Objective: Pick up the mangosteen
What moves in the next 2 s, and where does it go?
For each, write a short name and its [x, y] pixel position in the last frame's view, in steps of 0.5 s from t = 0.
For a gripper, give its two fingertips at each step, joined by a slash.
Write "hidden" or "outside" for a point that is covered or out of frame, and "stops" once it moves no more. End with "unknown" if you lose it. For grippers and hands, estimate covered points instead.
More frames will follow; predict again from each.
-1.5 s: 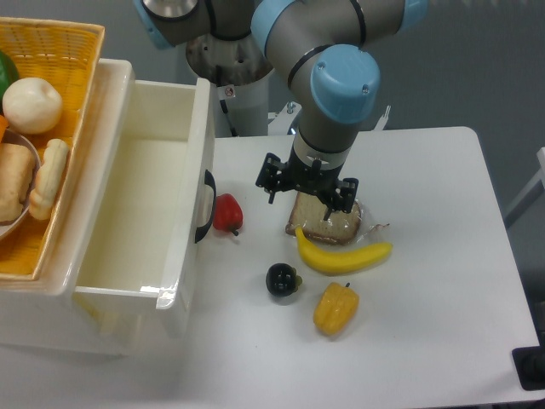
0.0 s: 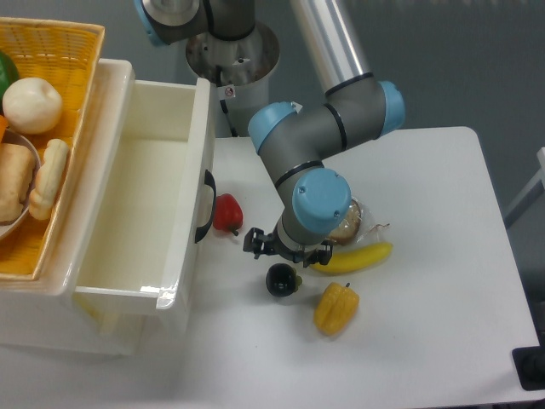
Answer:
gripper: [303, 262]/[258, 254] [309, 276]/[264, 273] [306, 276]/[262, 273] [297, 279]/[266, 277] [300, 287]/[278, 284]

